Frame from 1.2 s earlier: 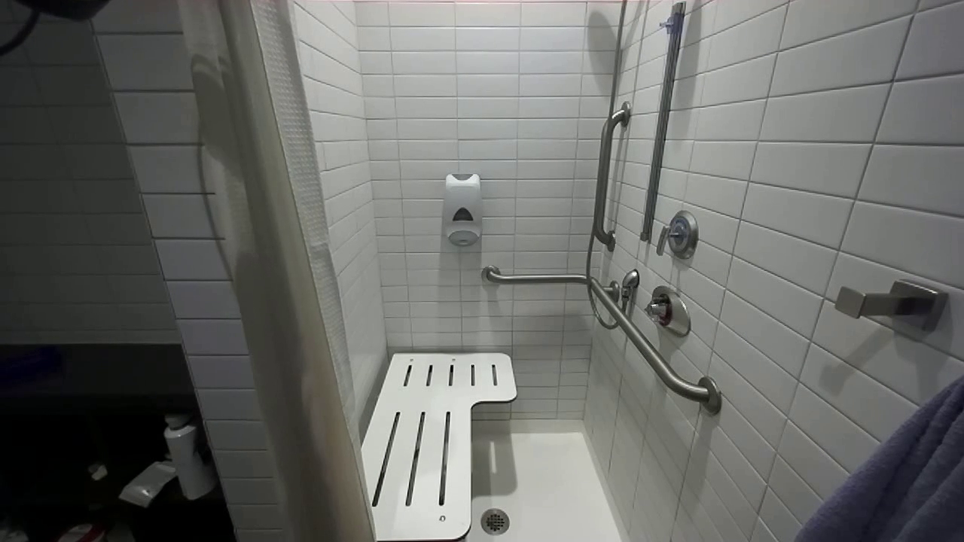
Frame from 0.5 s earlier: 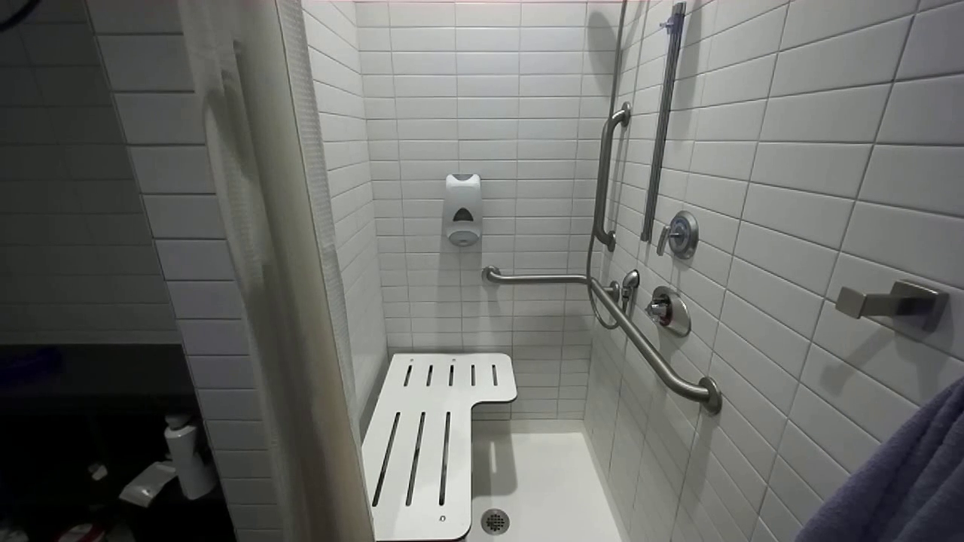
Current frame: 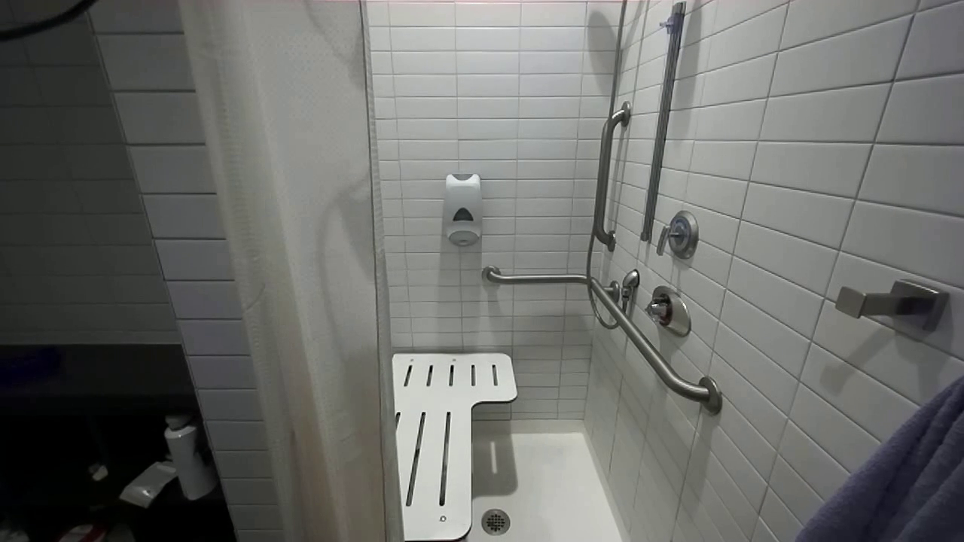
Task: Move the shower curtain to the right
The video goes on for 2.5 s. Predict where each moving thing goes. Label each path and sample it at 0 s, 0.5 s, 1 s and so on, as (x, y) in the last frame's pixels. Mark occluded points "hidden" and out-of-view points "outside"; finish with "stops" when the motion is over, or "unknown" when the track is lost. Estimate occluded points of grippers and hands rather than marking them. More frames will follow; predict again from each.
white shower curtain: (304, 248) (328, 252) stops

